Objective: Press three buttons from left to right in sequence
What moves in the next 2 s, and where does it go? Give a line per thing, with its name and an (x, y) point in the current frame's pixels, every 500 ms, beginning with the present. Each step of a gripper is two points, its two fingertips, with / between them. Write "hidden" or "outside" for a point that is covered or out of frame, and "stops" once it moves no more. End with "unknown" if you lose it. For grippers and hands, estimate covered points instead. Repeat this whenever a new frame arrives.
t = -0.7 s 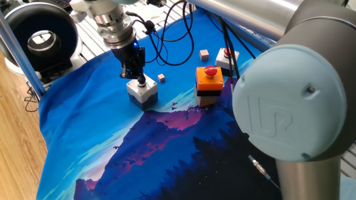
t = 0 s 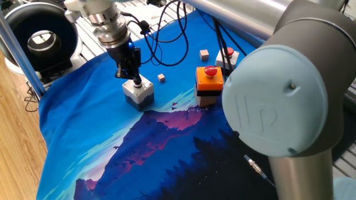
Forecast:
gripper: (136, 84)/(137, 84) (137, 75)/(138, 75) (134, 64)/(135, 64) (128, 44)/(129, 44) (141, 34)/(141, 34)

